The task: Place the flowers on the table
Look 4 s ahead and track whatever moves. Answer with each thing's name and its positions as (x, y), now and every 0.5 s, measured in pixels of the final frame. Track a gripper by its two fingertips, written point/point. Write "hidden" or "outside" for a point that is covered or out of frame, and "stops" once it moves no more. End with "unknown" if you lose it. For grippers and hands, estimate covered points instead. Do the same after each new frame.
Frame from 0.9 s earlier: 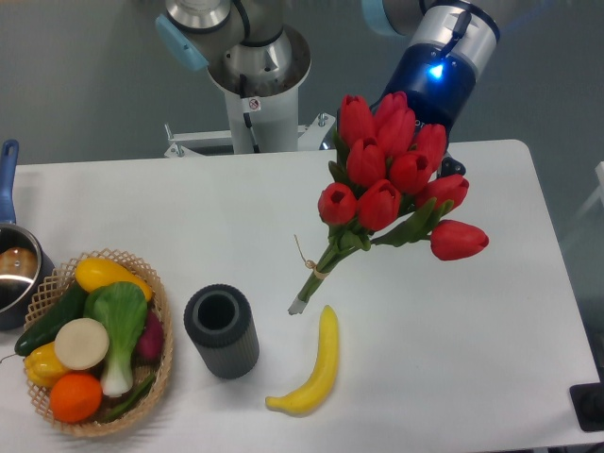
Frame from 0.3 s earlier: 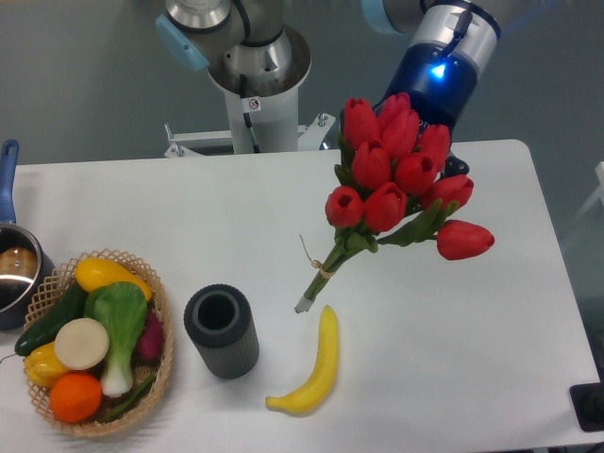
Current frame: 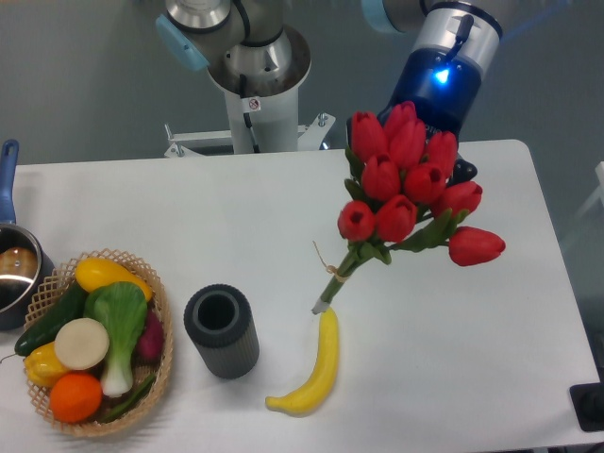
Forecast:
red tulip bouquet: (410, 198) (442, 206) (481, 204) (473, 226) (450, 265) (428, 286) (416, 300) (412, 304) (412, 304)
gripper: (390, 238)/(360, 225) (428, 238)/(399, 232) (481, 212)/(452, 214) (474, 215)/(450, 217) (453, 245)/(431, 246) (437, 261)/(416, 261) (430, 274)/(404, 273) (457, 272)/(402, 269) (513, 240)/(456, 236)

